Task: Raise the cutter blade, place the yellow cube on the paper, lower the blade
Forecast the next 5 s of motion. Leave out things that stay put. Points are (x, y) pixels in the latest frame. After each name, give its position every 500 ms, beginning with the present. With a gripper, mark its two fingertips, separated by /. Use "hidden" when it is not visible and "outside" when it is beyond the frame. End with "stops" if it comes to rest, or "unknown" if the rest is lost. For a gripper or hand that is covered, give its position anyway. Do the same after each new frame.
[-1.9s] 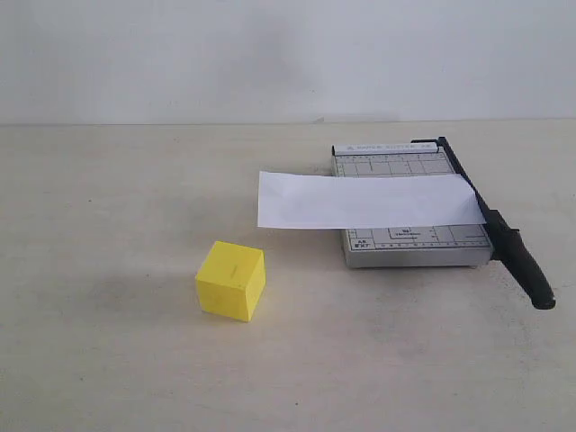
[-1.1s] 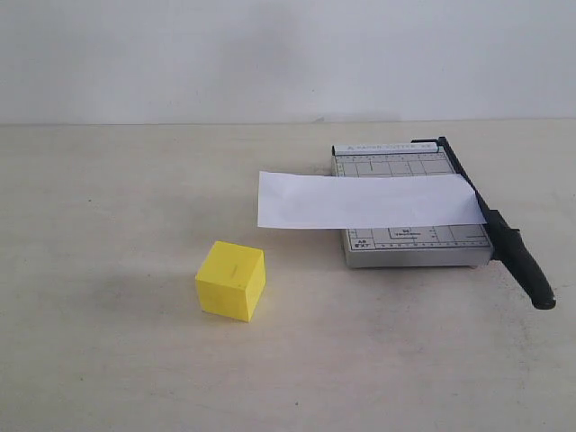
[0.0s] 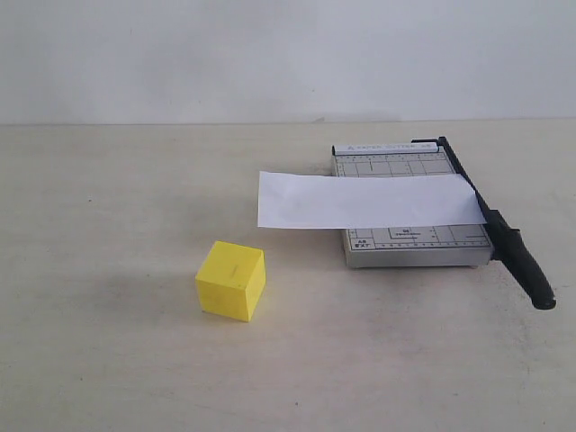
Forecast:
black cutter blade arm: (500, 229) (500, 229) (500, 229) (500, 229) (500, 229) (502, 223) (509, 189) (515, 152) stops
robot's right gripper: outside outside (572, 236)/outside (542, 241)/outside (525, 258)/outside (541, 258)/(564, 253) (562, 171)/outside (572, 114)/outside (553, 69)/outside outside outside

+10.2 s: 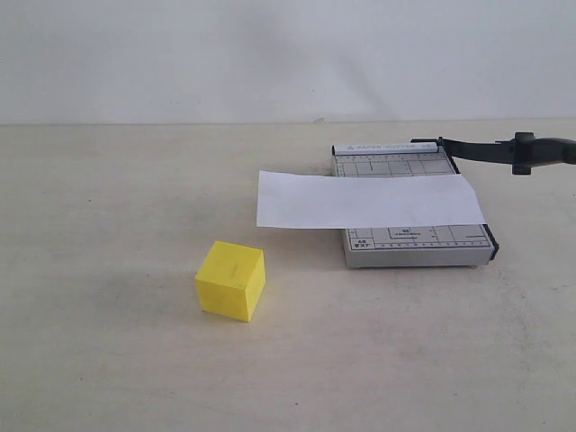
white paper strip: (369, 201) (369, 201) (369, 201) (369, 201) (369, 201) (379, 202) (391, 204) (403, 206) stops
robot's left gripper: outside outside (140, 125)/(143, 127) (311, 159)/(314, 162) (384, 164)/(387, 167) (393, 182)/(395, 184) (408, 206)/(411, 208) (444, 214)/(447, 217) (452, 203)/(455, 206) (445, 130)/(471, 154) (358, 126)/(383, 148)

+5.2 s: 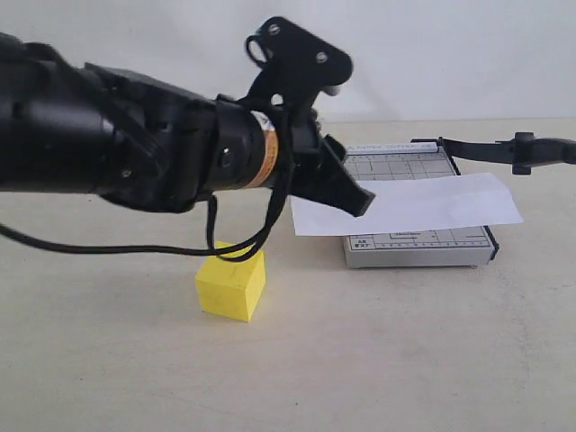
yellow cube: (230, 281) (230, 281) (230, 281) (230, 281) (230, 281) (230, 281) (230, 281) (230, 281) (241, 222) (303, 176) (352, 163)
robot's left gripper: (312, 147)/(341, 165) (170, 193)/(247, 218) (181, 204)/(260, 224) (184, 239)/(259, 258) (186, 239)/(260, 256) (196, 247)/(268, 263) (200, 267)/(269, 286) (202, 264)/(270, 285) (215, 222)/(267, 240) (285, 139)/(334, 160) (330, 147)/(375, 169)

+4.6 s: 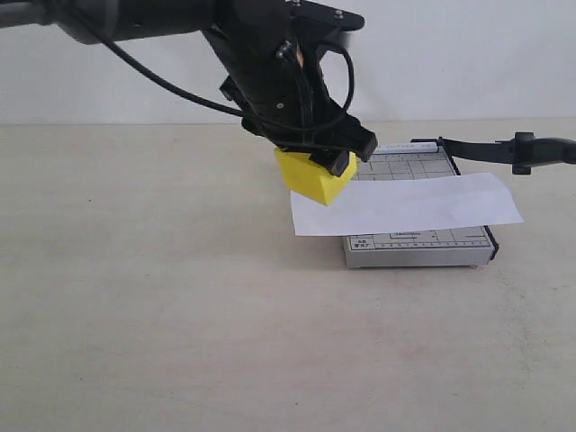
white paper strip: (405, 205) (405, 205) (405, 205) (405, 205) (405, 205) (405, 205) (404, 205) (400, 206) (395, 207) stops
yellow cube: (316, 167) (356, 163) (374, 164) (376, 176) (378, 185) (379, 185) (379, 188) (381, 187) (384, 188) stops
robot's left gripper: (294, 147)/(342, 169) (336, 142)/(380, 164) (358, 151)/(402, 170) (360, 164)/(402, 185) (359, 170)/(400, 191) (360, 171)/(402, 192) (360, 171)/(402, 192) (361, 175)/(402, 196) (366, 171)/(408, 192) (364, 169)/(414, 192) (379, 128)/(410, 140)

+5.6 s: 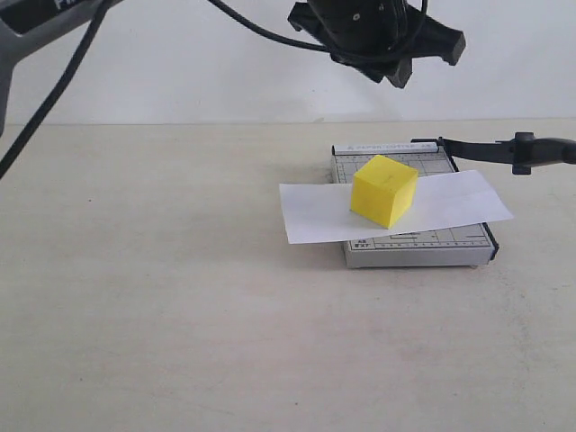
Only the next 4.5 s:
robot's left gripper: (383, 78)/(405, 83) (419, 81)/(444, 84) (436, 55)/(463, 64) (430, 28)/(463, 42) (234, 186)/(257, 211) (117, 350)/(132, 385) (115, 317)/(129, 361) outside/(16, 390) outside outside

